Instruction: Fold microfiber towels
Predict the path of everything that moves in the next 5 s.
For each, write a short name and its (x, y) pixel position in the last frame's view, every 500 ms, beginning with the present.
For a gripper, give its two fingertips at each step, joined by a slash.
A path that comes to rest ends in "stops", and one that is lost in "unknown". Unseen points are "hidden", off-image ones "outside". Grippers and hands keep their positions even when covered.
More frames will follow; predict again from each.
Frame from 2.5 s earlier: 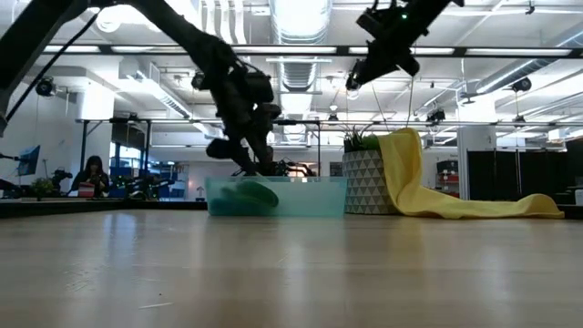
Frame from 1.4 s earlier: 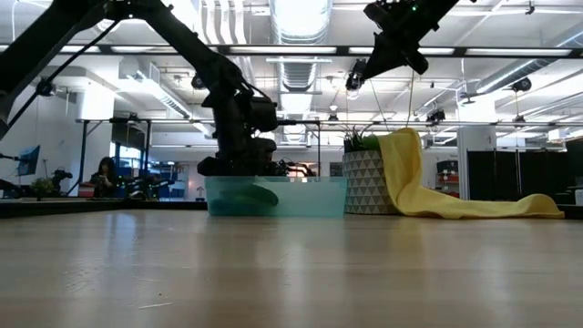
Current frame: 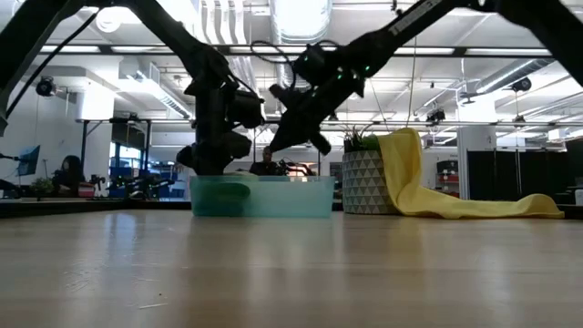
translucent teal plastic bin: (262, 197) (259, 197) (255, 197) (255, 197) (255, 197) (255, 197) (251, 197) (250, 197) (247, 197) (244, 197) (240, 197)
folded green towel: (223, 194) (222, 194) (221, 193) (221, 193) (221, 193) (221, 193) (217, 193) (216, 193) (213, 192) (208, 192) (202, 192)
robot's left gripper: (211, 195)/(211, 195) (210, 194)/(211, 194) (203, 181)/(213, 178) (198, 144)/(209, 138) (230, 138)/(239, 129) (243, 180)/(246, 179) (220, 189)/(220, 189) (241, 178)/(241, 178) (234, 174)/(234, 174) (224, 192)/(224, 192) (222, 189)/(222, 189)
robot's right gripper: (269, 147)/(269, 147) (250, 154)/(250, 154) (250, 153)/(250, 153) (244, 146)/(244, 146) (275, 112)/(275, 112) (367, 67)/(367, 67) (385, 71)/(386, 71) (378, 68)/(378, 68) stops

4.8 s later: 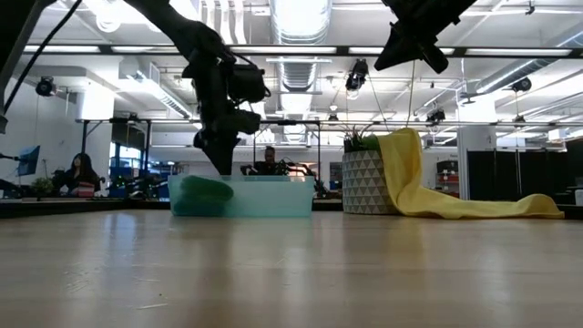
folded green towel: (205, 191) (198, 193) (196, 194) stops
yellow microfiber towel: (439, 188) (439, 188) (439, 188) (439, 188) (439, 188) (439, 188) (439, 188) (439, 188) (440, 188) (441, 177) (370, 139)
robot's left gripper: (226, 178)/(226, 178) (212, 184)/(212, 184) (193, 190)/(193, 190) (181, 184)/(181, 184) (189, 128)/(189, 128) (170, 86)/(170, 86) (149, 104)/(149, 104) (148, 110)/(148, 110) (148, 109)/(148, 109) (150, 108)/(150, 108) (239, 21)/(239, 21)
robot's right gripper: (374, 70)/(374, 70) (374, 69)/(374, 69) (374, 68)/(374, 68) (374, 69)/(374, 69) (369, 69)/(369, 69) (392, 101)/(393, 103) (396, 108)/(405, 112) (388, 130)/(388, 130) (395, 139)/(395, 140) (395, 114)/(395, 114) (358, 21)/(358, 21)

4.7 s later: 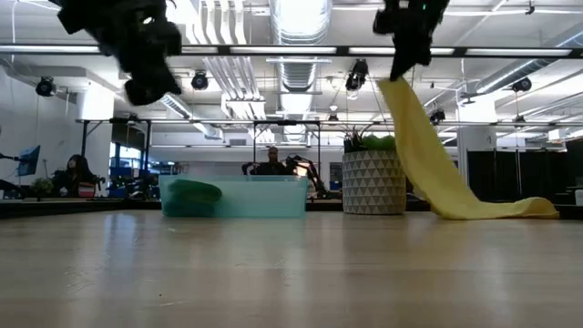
yellow microfiber towel: (441, 170) (323, 118) (301, 128) (310, 120) (319, 113) (344, 114) (348, 109) (354, 101) (347, 104) (359, 98) (348, 126)
robot's left gripper: (178, 94)/(178, 94) (258, 13)/(256, 8) (276, 53)/(273, 25) (280, 87)/(281, 65) (268, 102)/(268, 101) (243, 51)/(243, 51) (288, 97)/(288, 82) (308, 99)/(306, 86) (283, 84)/(283, 84) outside outside
robot's right gripper: (390, 83)/(390, 83) outside outside outside outside outside outside outside outside outside outside

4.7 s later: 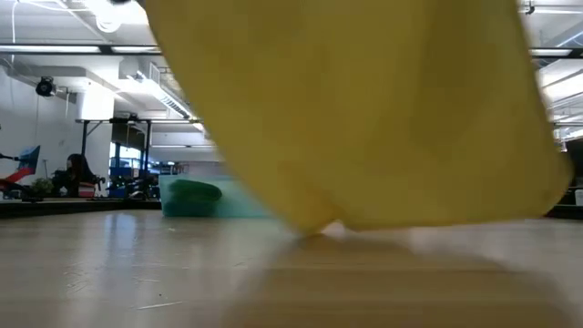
yellow microfiber towel: (364, 96) (337, 146) (314, 185) (292, 150) (192, 57) (153, 137) (113, 216) (106, 225) (125, 224) (196, 175) (223, 52)
robot's left gripper: outside outside (172, 111)/(172, 111) outside outside (165, 56)/(165, 56) (146, 154)/(146, 154) (153, 107)/(153, 107) (147, 106)/(147, 106) outside outside
robot's right gripper: outside outside (428, 62)/(428, 62) outside outside outside (289, 144)/(291, 155) (203, 220)/(220, 227) (264, 259)/(265, 258) (341, 70)/(341, 70) outside

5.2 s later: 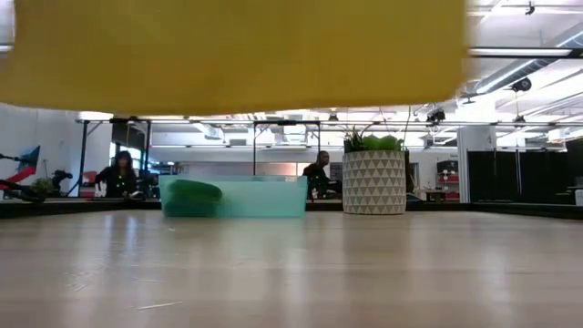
yellow microfiber towel: (232, 14) (291, 164) (284, 207) (285, 223) (285, 230) (283, 235) (283, 237) (284, 237) (285, 240) (286, 243) (287, 246)
robot's left gripper: outside outside (178, 133)/(178, 133) (191, 193)/(191, 193) (212, 187)/(212, 186) (198, 155)/(203, 148) (218, 118)/(218, 100) (212, 145)/(210, 128) (209, 126)/(202, 108) (203, 134)/(196, 117) (206, 135)/(198, 118)
robot's right gripper: outside outside (382, 114)/(382, 114) (382, 168)/(382, 168) (371, 160)/(374, 165) (389, 89)/(390, 110) (465, 135)/(452, 160) (484, 150)/(472, 197) (546, 192)/(531, 230) (439, 221)/(428, 241) (547, 255)/(545, 258)

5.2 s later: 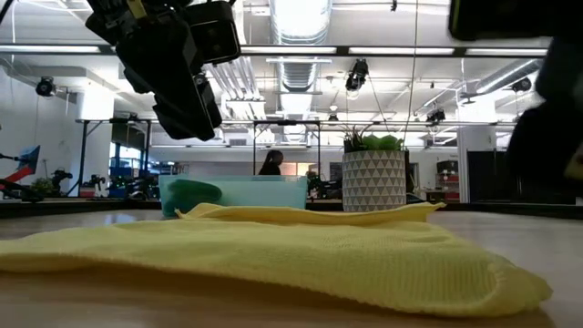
yellow microfiber towel: (287, 248) (287, 248) (287, 248) (287, 248) (287, 248) (287, 248) (287, 248) (288, 247) (288, 245) (277, 241) (258, 235)
robot's left gripper: (207, 135)/(199, 119) (187, 173)/(179, 167) (212, 190)/(204, 196) (202, 200)/(195, 202) (21, 199)/outside (125, 161)/(107, 150) (173, 155)/(165, 147) (185, 145)/(179, 138) (203, 173)/(201, 172) (204, 206)/(201, 211) (186, 214)/(186, 214)
robot's right gripper: outside (432, 94)/(432, 95) (395, 134)/(395, 139) (403, 155)/(403, 164) (453, 70)/(442, 102) (392, 172)/(391, 173) (418, 198)/(410, 193) (401, 214)/(399, 210) (382, 200)/(382, 200) (366, 177)/(366, 177) (378, 182)/(378, 182)

